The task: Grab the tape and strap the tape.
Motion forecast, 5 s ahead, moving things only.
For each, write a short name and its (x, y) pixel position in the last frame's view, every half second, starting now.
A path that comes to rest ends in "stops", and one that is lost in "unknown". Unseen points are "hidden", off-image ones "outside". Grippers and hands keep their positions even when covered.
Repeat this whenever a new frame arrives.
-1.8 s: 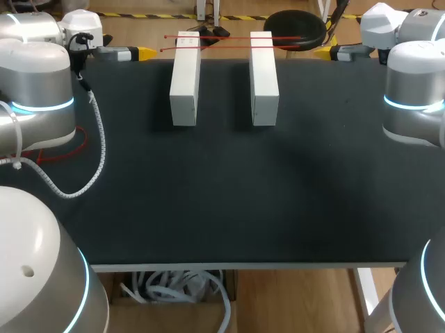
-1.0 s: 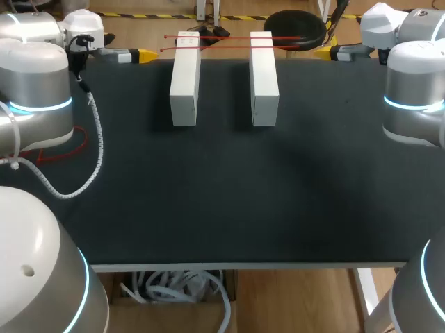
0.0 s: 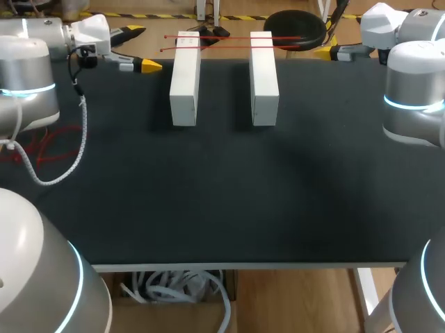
red zip tie: (229, 47) (229, 47) (229, 47) (229, 47) (229, 47) (229, 47) (229, 45) (230, 46) (230, 50) (230, 54) (233, 60)
robot's left gripper: (152, 46) (159, 45) (161, 47) (160, 46) (160, 47) (160, 50) (161, 50) (161, 50) (159, 47) (159, 39) (165, 36)

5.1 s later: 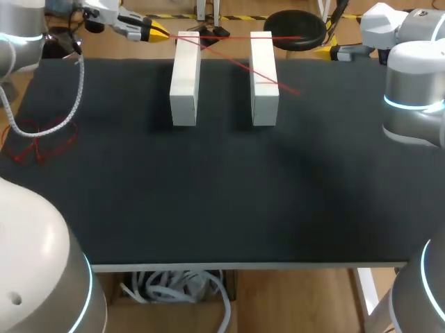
red zip tie: (234, 61) (225, 61) (208, 56) (211, 46) (214, 40) (215, 41) (214, 39) (222, 31) (227, 30) stops
robot's left gripper: (164, 34) (153, 20) (149, 7) (153, 5) (152, 15) (149, 25) (145, 30) (139, 34) (143, 35) (145, 36) (149, 35)

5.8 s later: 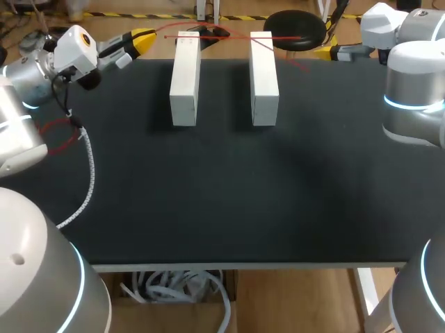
robot's right gripper: (337, 36) (337, 32) (340, 31) (346, 37) (346, 44) (339, 48) (340, 48) (331, 55) (316, 58) (298, 60) (283, 58)

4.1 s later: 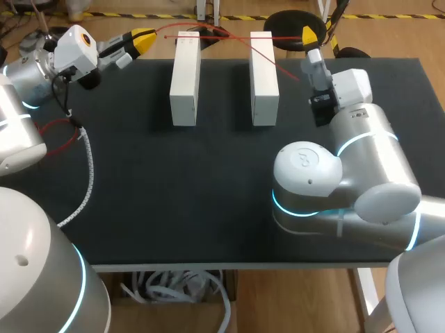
red zip tie: (231, 35) (231, 35) (231, 35) (232, 35) (232, 34) (232, 33) (234, 31) stops
robot's right gripper: (313, 59) (295, 60) (281, 58) (279, 50) (283, 41) (288, 40) (289, 39) (287, 35) (287, 35) (285, 41) (285, 42)

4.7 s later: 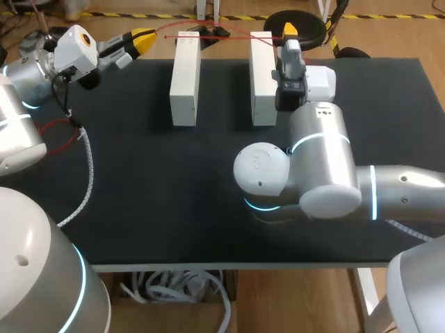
red zip tie: (234, 31) (236, 30) (237, 29) (238, 28) (238, 28) (239, 28) (239, 28) (239, 29) (238, 32) (238, 37) (240, 45)
robot's right gripper: (285, 42) (285, 41) (285, 38) (284, 35) (281, 26) stops

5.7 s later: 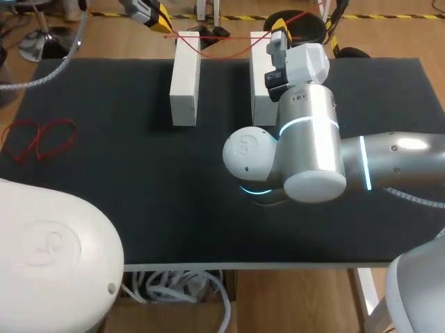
robot's right gripper: (281, 26) (281, 26) (281, 26) (281, 26) (281, 26) (281, 26) (274, 16) (271, 3) (265, 4) (258, 4) (258, 4)

